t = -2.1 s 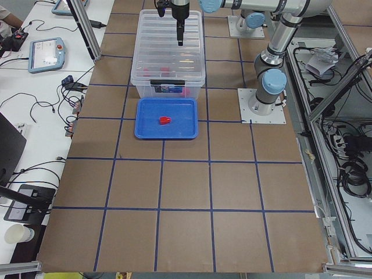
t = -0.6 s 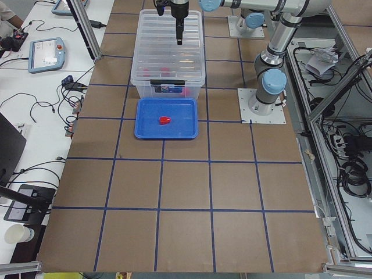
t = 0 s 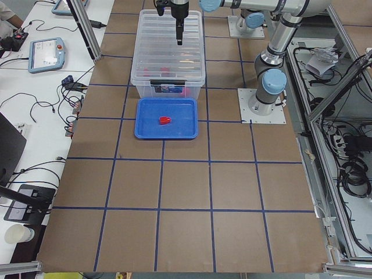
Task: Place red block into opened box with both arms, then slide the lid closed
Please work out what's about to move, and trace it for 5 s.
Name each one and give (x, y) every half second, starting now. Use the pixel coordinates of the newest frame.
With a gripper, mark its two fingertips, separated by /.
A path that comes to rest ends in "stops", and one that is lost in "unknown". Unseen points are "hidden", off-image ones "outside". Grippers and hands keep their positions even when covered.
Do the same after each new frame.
clear plastic box lid: (169, 46) (169, 46) (169, 46) (169, 46) (169, 45) (169, 45) (169, 39) (169, 34) (170, 29) (170, 25) (170, 22)
robot's left gripper: (180, 45)/(181, 34) (180, 46)/(181, 34) (180, 46)/(181, 34) (180, 46)/(181, 35) (180, 46)/(181, 35) (180, 46)/(181, 35) (180, 46)/(181, 35) (180, 46)/(181, 35) (178, 45)/(179, 34) (176, 49)/(176, 38) (176, 62)/(174, 50)
robot's right gripper: (173, 2)/outside (172, 6)/outside (171, 11)/(173, 4) (170, 13)/(171, 6) (169, 15)/(171, 8) (168, 15)/(170, 7) (167, 12)/(169, 4) (167, 7)/outside (168, 4)/outside outside outside

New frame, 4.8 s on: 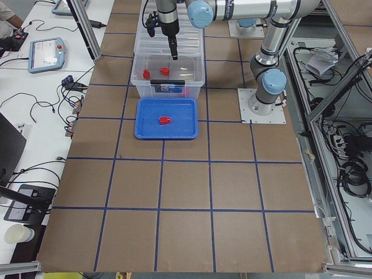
red block: (165, 120) (165, 120) (165, 120) (165, 120) (165, 120) (166, 120) (166, 120) (161, 102) (161, 78) (165, 66) (166, 71)
robot's left gripper: (176, 59)/(174, 47) (173, 71)/(171, 58) (166, 109)/(164, 95) (166, 123)/(164, 109) (163, 129)/(161, 116) (163, 127)/(162, 117) (164, 124)/(163, 118) (159, 112)/(158, 107) (159, 75)/(159, 69) (164, 64)/(163, 59) (165, 77)/(164, 73)

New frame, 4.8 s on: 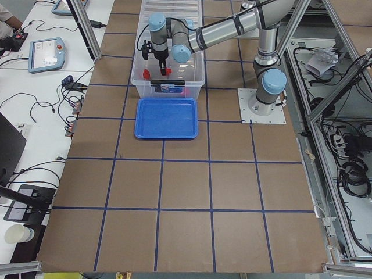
robot's left gripper: (164, 74)/(163, 69) (166, 81)/(166, 76) (167, 85)/(166, 81) (167, 88)/(166, 82) (166, 88)/(165, 77) (165, 81)/(165, 70) (164, 68)/(163, 57) (169, 47)/(169, 36) (172, 40)/(174, 29) (174, 44)/(177, 33) (175, 44)/(176, 32)

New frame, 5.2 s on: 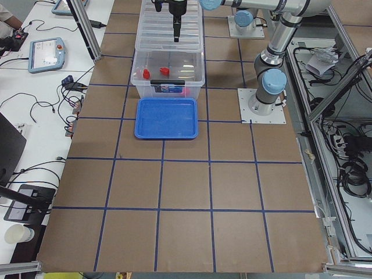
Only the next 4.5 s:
clear plastic box lid: (170, 20) (170, 21) (170, 21) (170, 27) (169, 35) (169, 42) (169, 44) stops
robot's right gripper: outside outside outside (169, 2)/outside (168, 7)/outside (168, 11)/(171, 3) (167, 10)/(170, 2) outside outside outside

